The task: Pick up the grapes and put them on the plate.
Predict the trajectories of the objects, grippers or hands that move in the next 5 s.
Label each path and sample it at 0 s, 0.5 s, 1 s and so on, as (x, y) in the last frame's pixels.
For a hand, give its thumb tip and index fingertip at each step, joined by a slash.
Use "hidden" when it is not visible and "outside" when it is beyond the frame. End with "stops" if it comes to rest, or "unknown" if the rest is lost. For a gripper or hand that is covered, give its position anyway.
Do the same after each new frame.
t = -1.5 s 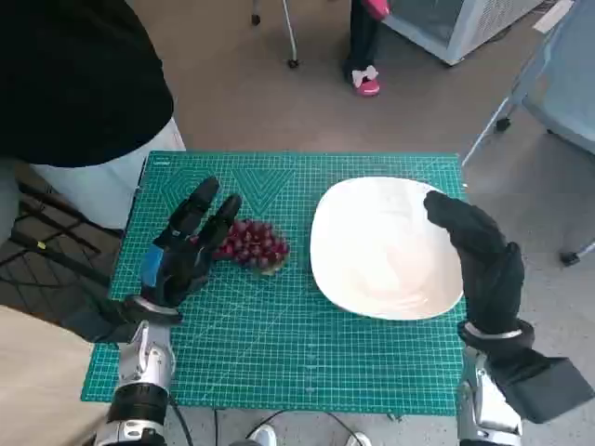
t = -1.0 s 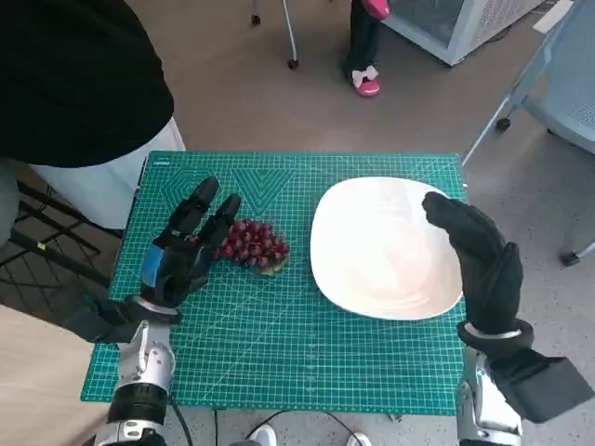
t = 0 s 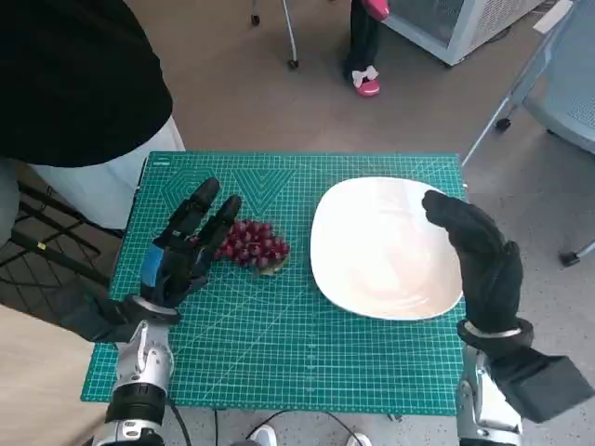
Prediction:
left black-gloved robot hand: (208, 263)/(237, 199) (215, 263)/(242, 191) (222, 262)/(247, 184) (229, 262)/(252, 177) (234, 262)/(258, 191) (240, 262)/(264, 206) (241, 262)/(262, 207) (241, 262)/(261, 209) (243, 261)/(261, 210) (247, 254)/(263, 214) (250, 249)/(265, 218)

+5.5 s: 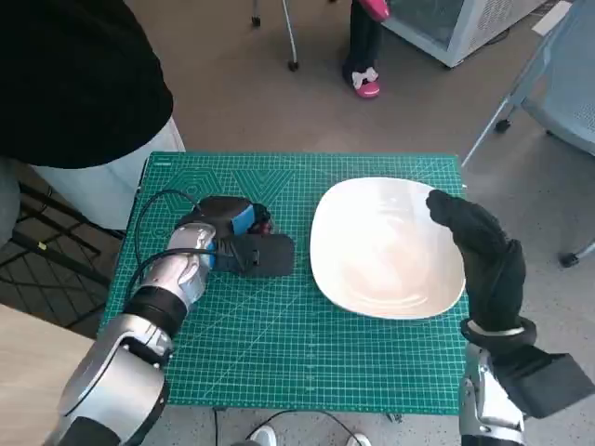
bunch of red grapes: (248, 243) (248, 243) (248, 241) (250, 233) (257, 226) (263, 220) (285, 218) (329, 225) (373, 232) (393, 237) (399, 241)
left black-gloved robot hand: (250, 249)/(265, 218) (250, 249)/(265, 218) (250, 245)/(266, 214) (252, 238)/(270, 204) (255, 234)/(279, 198) (259, 230)/(289, 192) (279, 229)/(314, 192) (322, 234)/(364, 201) (365, 239)/(413, 209) (386, 242)/(435, 216) (395, 241)/(443, 210)
right black-gloved robot hand: (515, 242)/(432, 194) (514, 242)/(432, 194) (512, 241)/(430, 195) (511, 240)/(430, 193) (511, 241)/(430, 193) (511, 242)/(430, 193) (519, 249)/(438, 197) (538, 266)/(458, 207) (557, 282)/(478, 217) (572, 298)/(495, 227) (581, 308)/(504, 232)

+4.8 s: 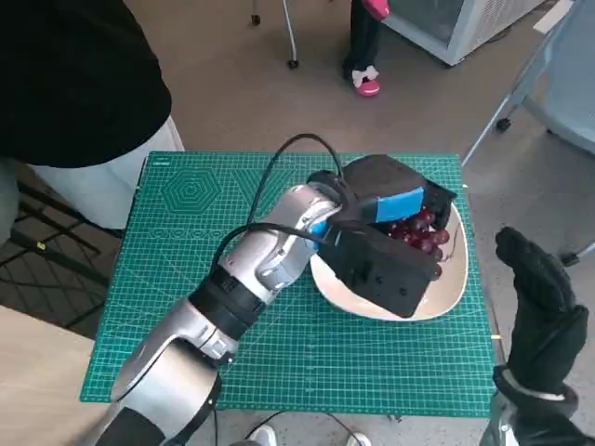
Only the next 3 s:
bunch of red grapes: (402, 240) (394, 243) (387, 246) (382, 249) (388, 249) stops
left black-gloved robot hand: (395, 244)/(443, 219) (395, 237)/(442, 197) (394, 229)/(441, 175) (385, 217)/(427, 149) (340, 189)/(358, 110) (263, 197)/(286, 134) (257, 208)/(279, 146)
right black-gloved robot hand: (581, 308)/(504, 232) (581, 309)/(505, 233) (582, 310)/(506, 233) (581, 310)/(505, 232) (574, 308)/(497, 229) (563, 295)/(485, 225) (557, 290)/(477, 223)

